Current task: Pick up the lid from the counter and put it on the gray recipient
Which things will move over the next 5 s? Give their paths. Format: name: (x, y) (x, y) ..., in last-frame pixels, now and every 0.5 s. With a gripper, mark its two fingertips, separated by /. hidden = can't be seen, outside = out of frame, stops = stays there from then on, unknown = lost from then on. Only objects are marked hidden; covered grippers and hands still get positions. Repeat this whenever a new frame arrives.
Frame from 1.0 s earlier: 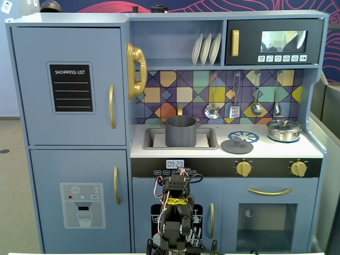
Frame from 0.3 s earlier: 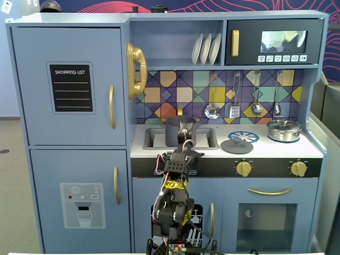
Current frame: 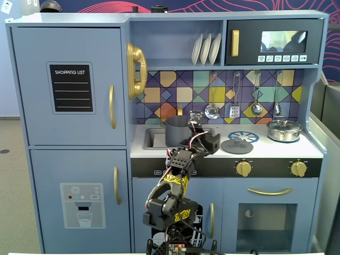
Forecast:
gray pot lid: (237, 146) (237, 146) (237, 146) (234, 139) (228, 127) (222, 115) (210, 115) (195, 117) (181, 120) stops
black robot gripper: (203, 134)/(218, 134) (219, 137)/(233, 137) (231, 140)/(242, 140) (230, 134)/(240, 134) (224, 122)/(232, 123) (218, 111)/(225, 111) (206, 110)/(212, 110) (192, 112)/(198, 112) (178, 114)/(184, 114) (177, 116)/(187, 115) (177, 117)/(190, 117)

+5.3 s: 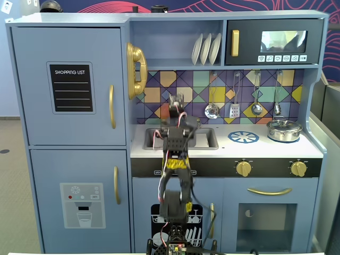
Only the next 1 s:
black robot gripper: (176, 118)/(192, 117) (176, 148)/(186, 148) (175, 172)/(181, 172)

